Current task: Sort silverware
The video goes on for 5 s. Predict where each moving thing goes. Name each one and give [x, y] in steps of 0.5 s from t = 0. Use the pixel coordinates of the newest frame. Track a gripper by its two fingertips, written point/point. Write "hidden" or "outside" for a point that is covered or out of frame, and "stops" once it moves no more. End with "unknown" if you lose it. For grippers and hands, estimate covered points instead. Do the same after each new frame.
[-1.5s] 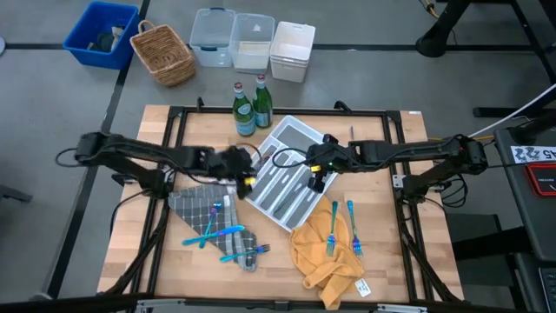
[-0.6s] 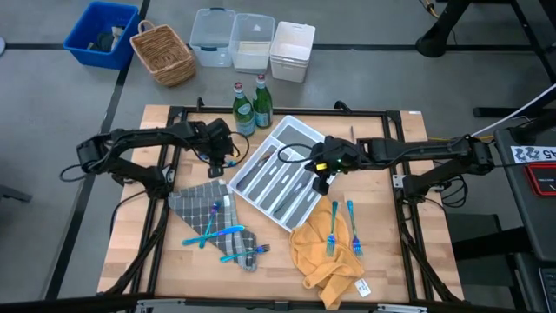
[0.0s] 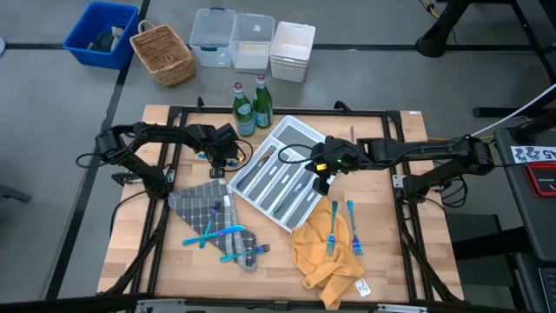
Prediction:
iridescent fork: [218, 160] [218, 160] [218, 161] [230, 162] [257, 172] [283, 188] [290, 196] stops
robot's left gripper: [224, 158]/[224, 163] [223, 163]/[223, 164] [224, 160]/[224, 160] [232, 161]/[232, 161] [271, 167]/[271, 167] [292, 189]/[292, 189] [295, 191]/[296, 192] [295, 185]/[296, 188] [290, 188]/[291, 191] [283, 191]/[283, 194] [283, 191]/[283, 194]
robot's right gripper: [306, 168]/[306, 166] [306, 168]/[306, 166] [306, 168]/[306, 166] [308, 168]/[308, 167] [327, 184]/[327, 183] [333, 193]/[333, 192] [334, 202]/[335, 201] [336, 214]/[337, 213] [333, 226]/[334, 226] [329, 230]/[330, 230] [330, 233]/[332, 233]

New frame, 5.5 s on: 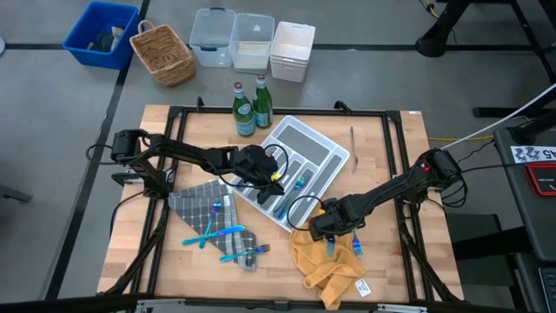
robot's left gripper: [283, 191]/[283, 194] [283, 191]/[283, 194] [283, 191]/[283, 194] [283, 191]/[283, 194] [283, 191]/[283, 194] [283, 191]/[283, 194] [283, 191]/[283, 194] [283, 191]/[283, 193] [284, 190]/[285, 192] [273, 186]/[273, 189] [251, 198]/[251, 200]
robot's right gripper: [328, 234]/[335, 233] [329, 234]/[333, 233] [332, 235]/[332, 235] [329, 234]/[329, 234] [329, 233]/[331, 232] [327, 231]/[333, 229] [330, 234]/[334, 233] [330, 235]/[330, 235] [335, 230]/[335, 230] [322, 202]/[322, 202] [306, 180]/[306, 180]

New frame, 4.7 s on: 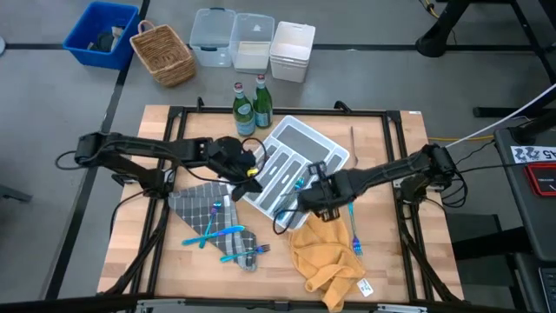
iridescent knife: [214, 235] [214, 235] [214, 235] [214, 235] [214, 235] [214, 235] [214, 235] [213, 235] [213, 235] [218, 230] [245, 199]
robot's left gripper: [261, 189]/[261, 191] [246, 204]/[246, 206] [237, 212]/[238, 215] [226, 225]/[227, 228] [219, 226]/[220, 229] [211, 229]/[212, 232] [213, 231]/[214, 239] [213, 233]/[213, 237] [214, 235]/[214, 237] [219, 233]/[220, 235] [248, 208]/[249, 210]
robot's right gripper: [316, 189]/[316, 189] [302, 180]/[302, 180] [300, 183]/[300, 183] [298, 185]/[295, 182] [296, 175]/[294, 172] [282, 171]/[282, 168] [274, 168]/[274, 165] [274, 168]/[274, 165] [275, 168]/[274, 165] [277, 169]/[277, 165] [291, 164]/[291, 161]

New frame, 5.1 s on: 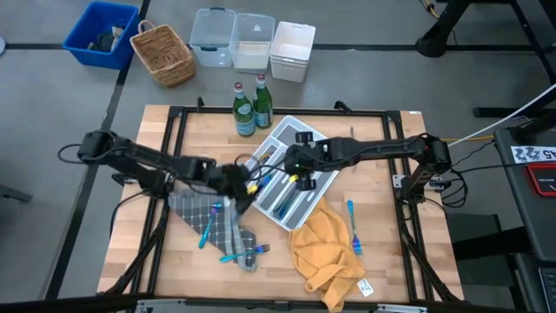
iridescent knife: [251, 192] [258, 182] [265, 171] [265, 171] [268, 177] stops
robot's left gripper: [254, 197]/[255, 199] [265, 164]/[266, 166] [266, 175]/[267, 177] [264, 177]/[266, 179] [263, 176]/[266, 180] [263, 176]/[266, 179] [265, 175]/[268, 179] [261, 175]/[263, 179] [239, 187]/[241, 191] [237, 192]/[239, 197] [237, 193]/[239, 197]
robot's right gripper: [294, 162]/[294, 159] [307, 158]/[308, 155] [333, 149]/[334, 146] [346, 143]/[348, 141] [355, 155]/[357, 153] [352, 155]/[354, 154] [355, 153]/[355, 153] [345, 142]/[345, 142] [311, 159]/[311, 159] [302, 183]/[302, 183] [297, 187]/[297, 187]

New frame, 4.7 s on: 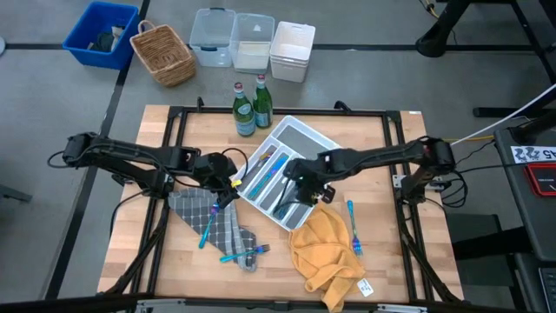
iridescent fork: [209, 225] [209, 225] [209, 225] [210, 225] [210, 225] [210, 225] [211, 226] [221, 224] [251, 205] [277, 182] [286, 187]
robot's left gripper: [237, 192]/[239, 197] [236, 195]/[238, 199] [212, 214]/[216, 218] [208, 217]/[212, 220] [212, 217]/[216, 221] [213, 218]/[215, 220] [215, 219]/[215, 219] [221, 218]/[221, 218] [254, 199]/[254, 199] [277, 174]/[277, 174] [292, 180]/[292, 180]
robot's right gripper: [298, 189]/[298, 188] [298, 188]/[297, 187] [298, 188]/[294, 186] [296, 182]/[292, 178] [295, 182]/[292, 178] [296, 179]/[292, 176] [296, 179]/[293, 176] [293, 177]/[291, 173] [299, 171]/[296, 167] [323, 168]/[324, 163] [329, 178]/[331, 173]

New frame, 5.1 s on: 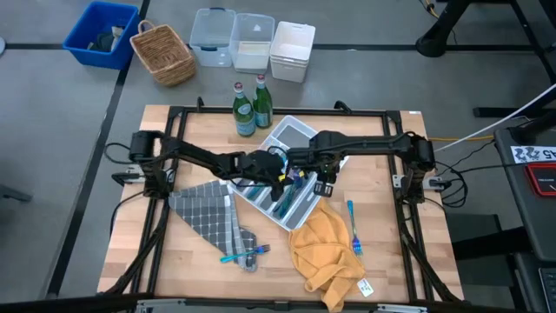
iridescent fork: [354, 228] [354, 228] [354, 228] [354, 228] [354, 228] [354, 228] [354, 230] [354, 230] [355, 224] [345, 208] [313, 186]
robot's left gripper: [293, 182]/[293, 182] [294, 185]/[294, 186] [293, 182]/[295, 187] [288, 176]/[289, 180] [282, 177]/[284, 181] [282, 177]/[284, 182] [282, 178]/[283, 183] [281, 179]/[283, 183] [281, 178]/[283, 183] [281, 176]/[282, 180] [254, 195]/[256, 198]
robot's right gripper: [330, 178]/[331, 173] [329, 180]/[331, 176] [333, 180]/[335, 176] [344, 185]/[347, 182] [350, 218]/[354, 215] [351, 229]/[356, 227] [351, 235]/[355, 234] [352, 235]/[355, 234] [355, 233]/[355, 233] [358, 214]/[358, 213] [320, 184]/[320, 183]

